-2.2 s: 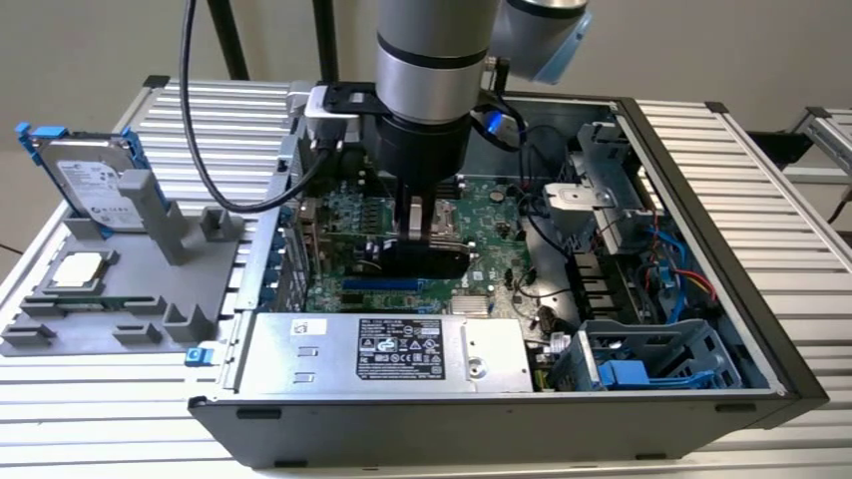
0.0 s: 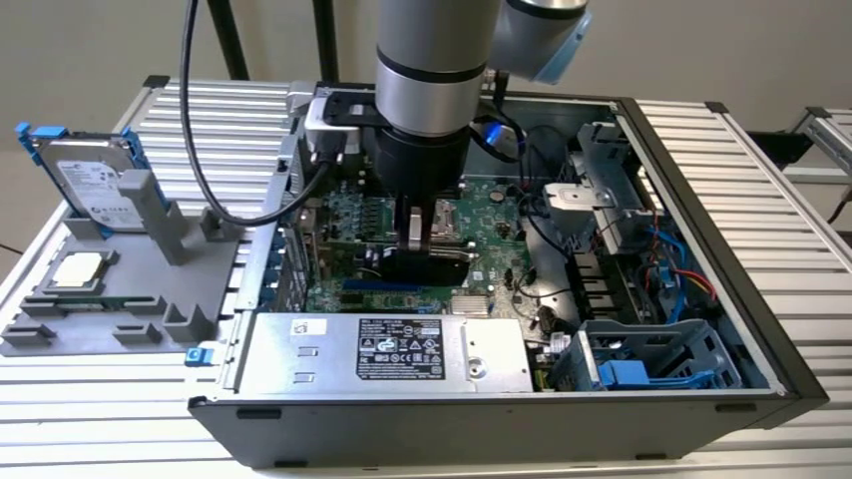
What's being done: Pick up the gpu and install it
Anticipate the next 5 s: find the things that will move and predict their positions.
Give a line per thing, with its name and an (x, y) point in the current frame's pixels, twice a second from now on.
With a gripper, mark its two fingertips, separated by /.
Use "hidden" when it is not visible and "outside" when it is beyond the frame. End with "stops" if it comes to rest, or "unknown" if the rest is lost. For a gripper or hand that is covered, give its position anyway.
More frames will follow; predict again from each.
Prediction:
graphics card with black cooler: (395, 262) (395, 263) (395, 263) (395, 263) (393, 263) (391, 263) (389, 262) (386, 262) (382, 261) (378, 260) (375, 260)
gripper: (412, 258)/(412, 258) (412, 260)/(412, 260) (412, 260)/(412, 260) (412, 260)/(412, 260) (411, 261)/(411, 261) (407, 262)/(407, 262) (404, 261)/(404, 261) (404, 257)/(404, 257) (401, 256)/(401, 256) (396, 256)/(396, 256) (393, 255)/(393, 255)

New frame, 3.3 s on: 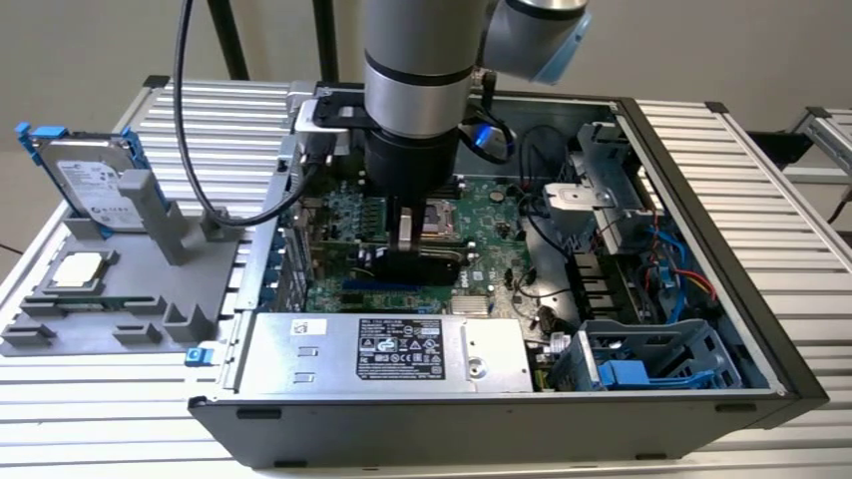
graphics card with black cooler: (387, 262) (384, 261) (380, 260) (376, 260) (374, 260) stops

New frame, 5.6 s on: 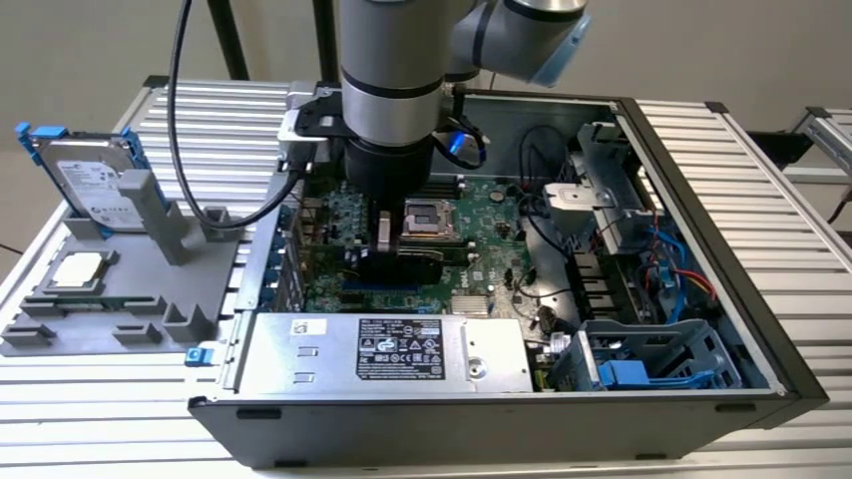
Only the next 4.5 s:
gripper: (388, 260)/(388, 260) (388, 261)/(388, 261) (388, 262)/(388, 262) (387, 263)/(387, 263) (386, 264)/(386, 264) (386, 268)/(386, 268) (386, 267)/(386, 269) (388, 230)/(385, 291) (389, 217)/(385, 279) (387, 250)/(387, 250)

